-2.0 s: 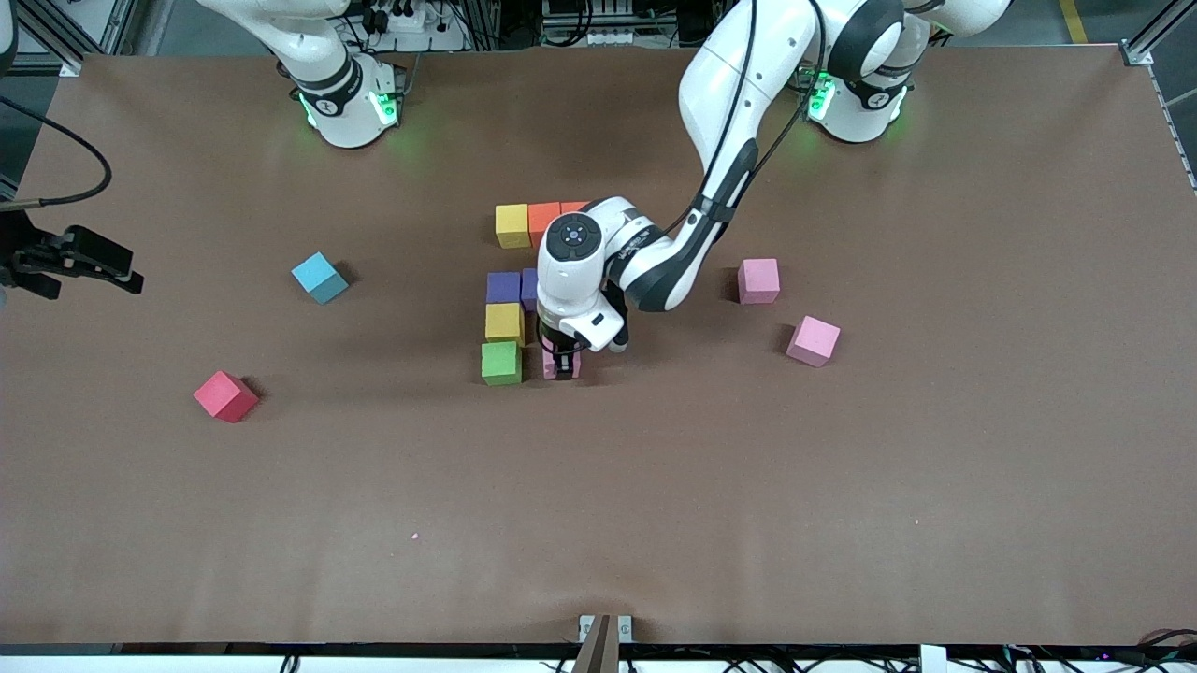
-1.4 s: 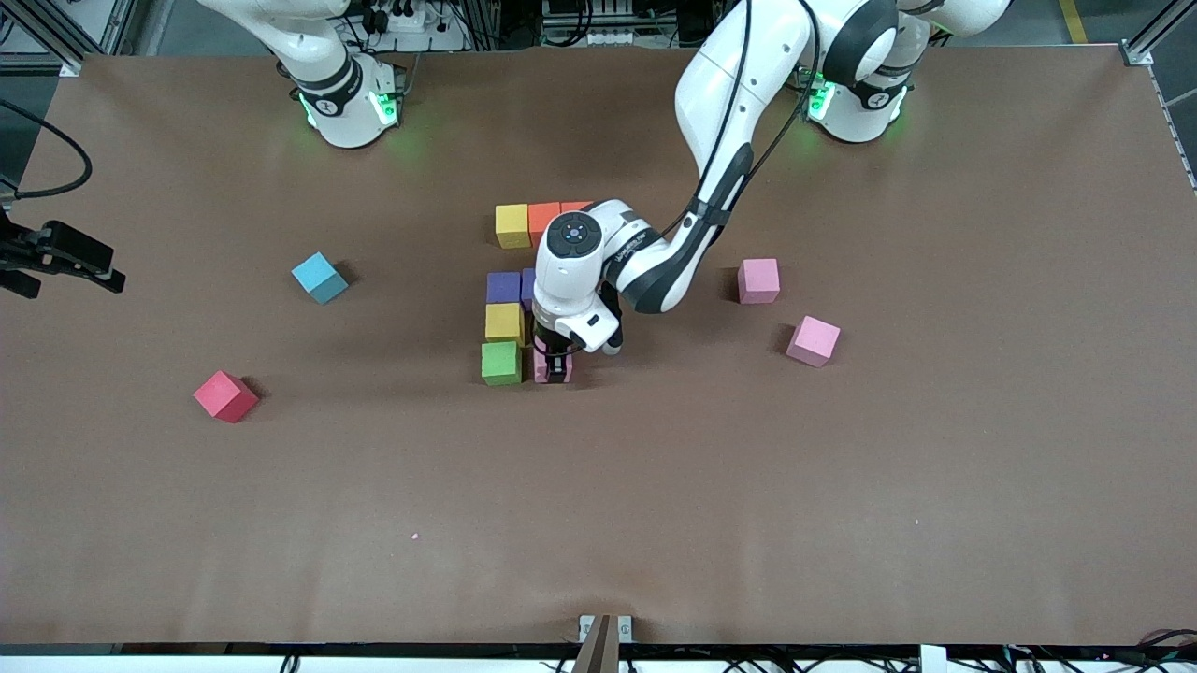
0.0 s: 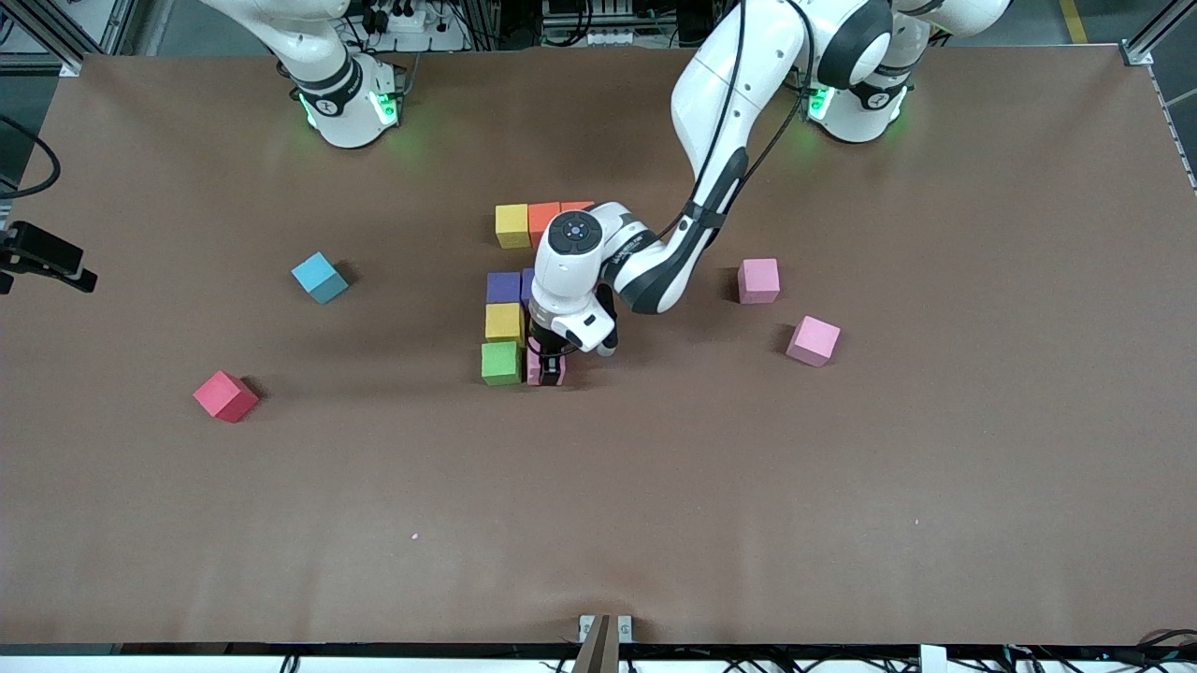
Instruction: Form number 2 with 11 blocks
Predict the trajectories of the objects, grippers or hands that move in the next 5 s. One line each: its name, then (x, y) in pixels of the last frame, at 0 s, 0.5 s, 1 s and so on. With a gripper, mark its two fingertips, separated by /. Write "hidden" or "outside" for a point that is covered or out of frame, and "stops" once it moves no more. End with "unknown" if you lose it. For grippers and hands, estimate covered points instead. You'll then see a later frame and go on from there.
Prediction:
robot's left gripper: (543, 381)/(541, 351) (542, 386)/(540, 344) (541, 385)/(538, 341) (589, 395)/(580, 346) (682, 408)/(670, 355) (752, 394)/(746, 342) (802, 388)/(811, 340) (819, 362)/(838, 318) (814, 365)/(831, 322) (811, 369)/(826, 327) (810, 370)/(816, 342)

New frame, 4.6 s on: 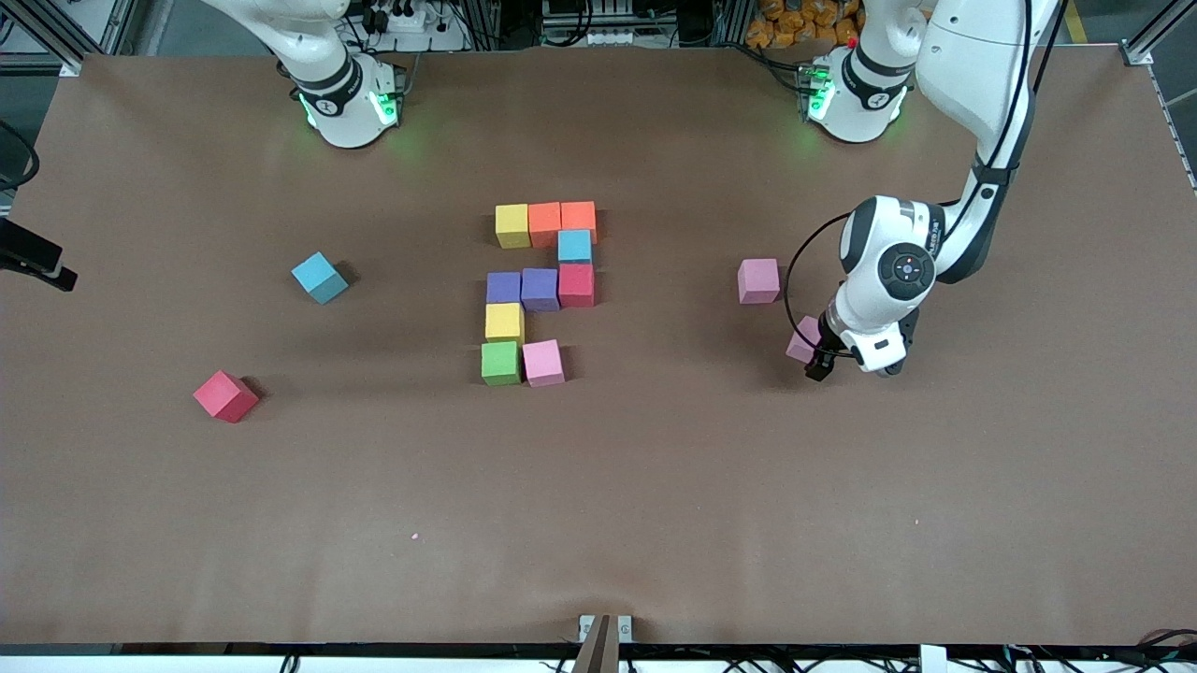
pink block: (812, 340) (790, 354) (766, 367) (710, 371) (654, 376) (607, 377) (592, 374) (584, 371) stops
robot's left gripper: (810, 370)/(824, 328) (807, 373)/(813, 345) (776, 386)/(778, 355) (707, 404)/(705, 373) (652, 403)/(649, 372) (613, 393)/(612, 363) (597, 390)/(596, 362) (586, 384)/(586, 356) stops
robot's right gripper: outside/(71, 284) outside/(70, 284) outside/(72, 285) (65, 308)/(141, 301) (73, 310)/(150, 301) (63, 308)/(142, 300) (25, 307)/(108, 302) (14, 305)/(97, 302) stops

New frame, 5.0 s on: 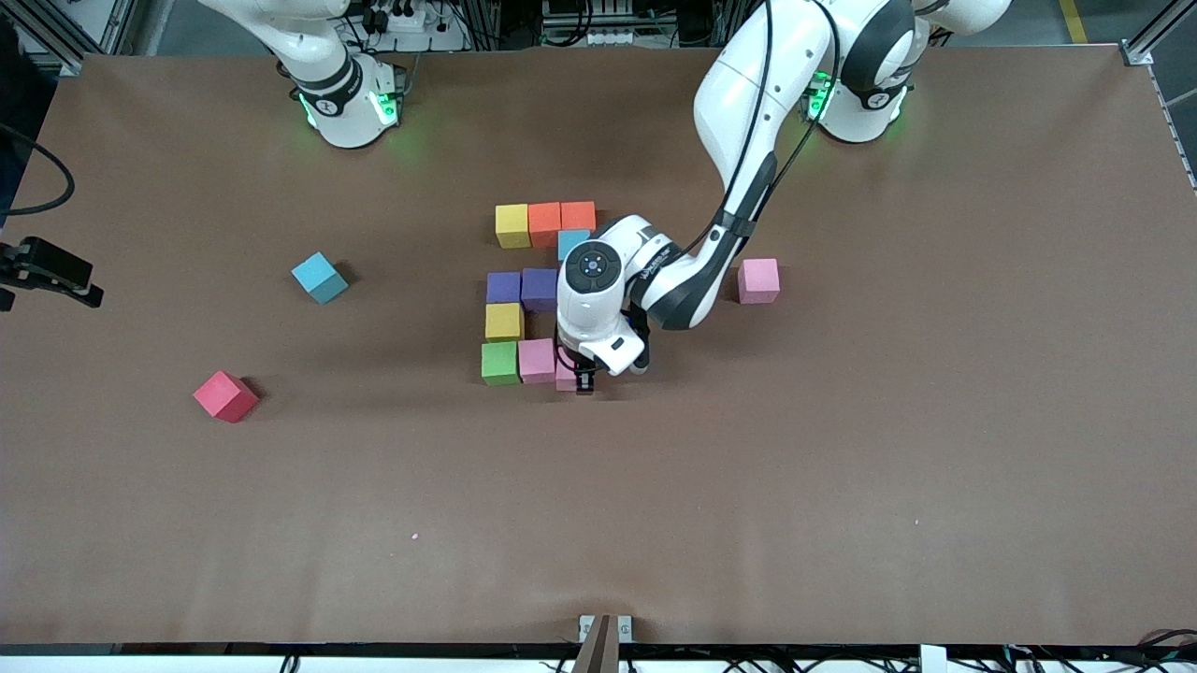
robot's left gripper: (581, 386)/(581, 358) (577, 381)/(577, 354) (580, 385)/(579, 340) (592, 389)/(590, 340) (671, 419)/(666, 363) (778, 432)/(778, 370) (870, 401)/(879, 339) (912, 348)/(934, 294) (938, 317)/(981, 277) (941, 308)/(1002, 286) (953, 249)/(1029, 241)
robot's right gripper: (14, 304)/(97, 300) (22, 305)/(105, 300) (37, 303)/(119, 296) (40, 291)/(120, 285) stops

